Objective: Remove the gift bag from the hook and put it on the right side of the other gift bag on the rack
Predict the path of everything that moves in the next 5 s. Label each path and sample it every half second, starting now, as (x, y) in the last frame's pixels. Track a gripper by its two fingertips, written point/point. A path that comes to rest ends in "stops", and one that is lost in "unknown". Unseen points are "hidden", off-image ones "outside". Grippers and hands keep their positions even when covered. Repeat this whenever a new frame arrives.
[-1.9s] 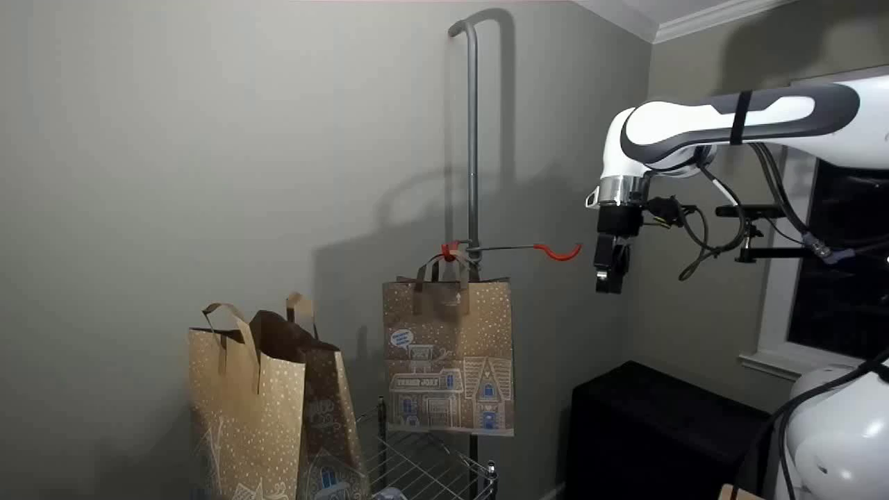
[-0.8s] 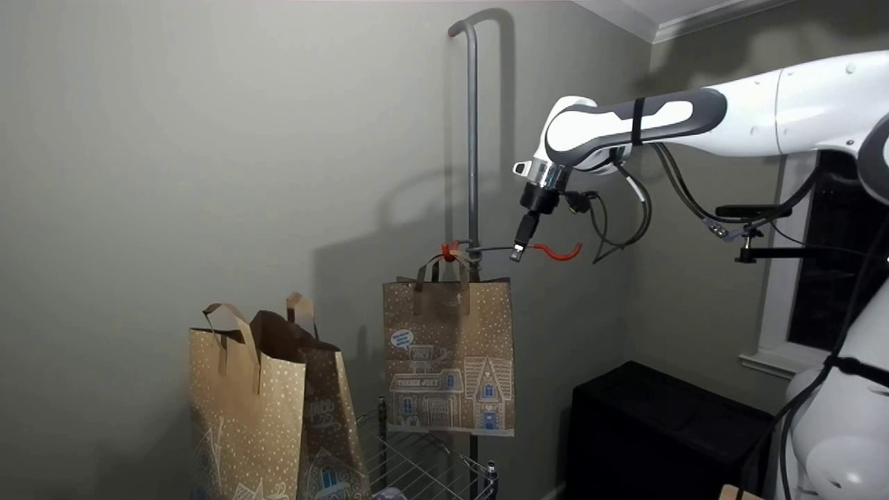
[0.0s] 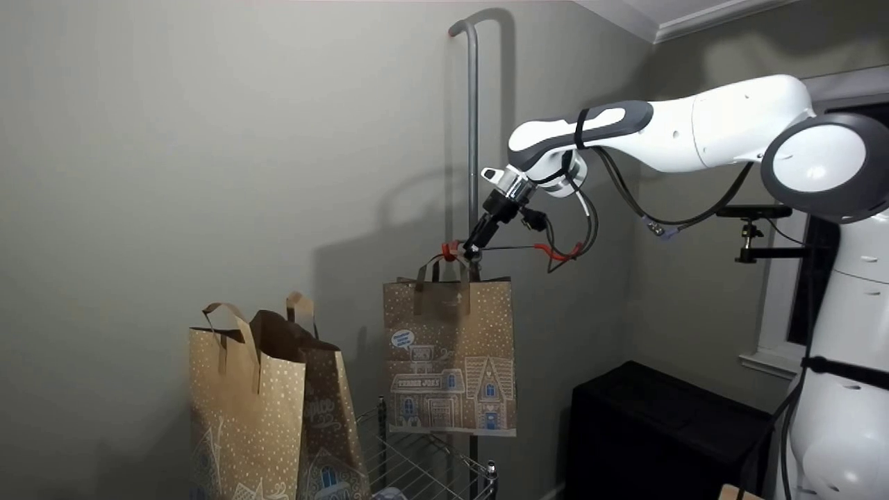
gripper: (466, 251)/(466, 259) (463, 252)/(465, 259) (455, 258)/(459, 265) (463, 252)/(467, 263) (465, 256)/(469, 267) (457, 257)/(460, 263) (457, 258)/(459, 263) (458, 260)/(449, 266) (457, 265)/(449, 269) (452, 268)/(450, 269) (457, 258)/(456, 259)

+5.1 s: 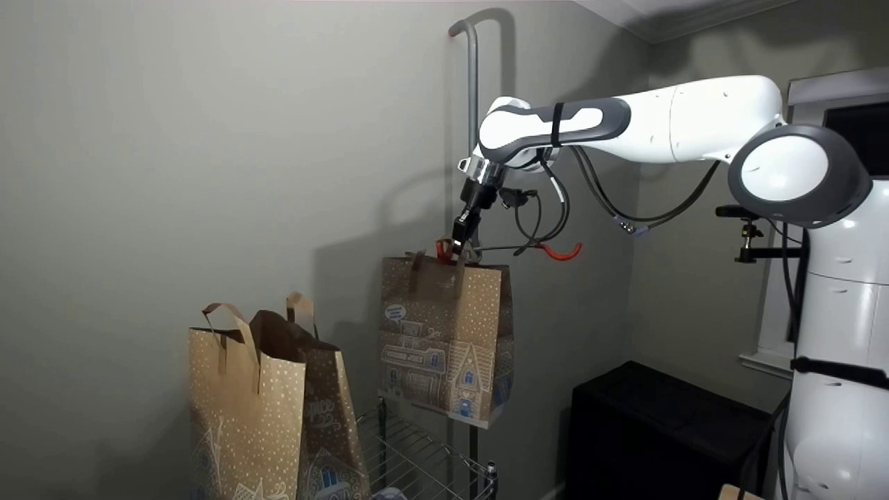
brown paper gift bag with house print: (446, 335) (435, 333) (437, 335) (437, 339) (437, 351) (425, 350) (419, 352) (421, 360) (410, 368) (401, 372) (398, 383)
gripper: (457, 254)/(456, 254) (449, 243)/(449, 243) (443, 242)/(443, 242) (442, 245)/(443, 246) (448, 261)/(448, 261) (443, 261)/(443, 261) (433, 258)/(433, 258) (424, 268)/(424, 268) (408, 270)/(407, 270) (395, 274)/(394, 274) (390, 282)/(387, 283)

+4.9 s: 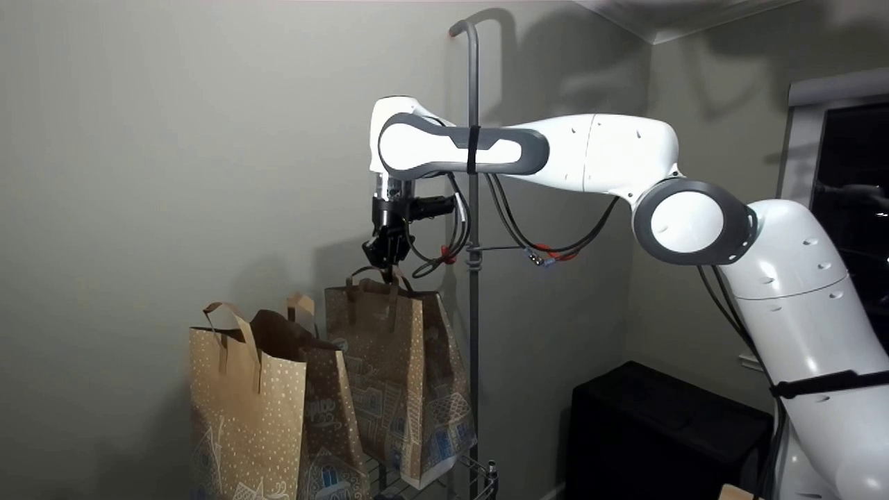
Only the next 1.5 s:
gripper: (390, 280)/(389, 281) (396, 277)/(382, 283) (402, 264)/(375, 273) (402, 252)/(374, 260)

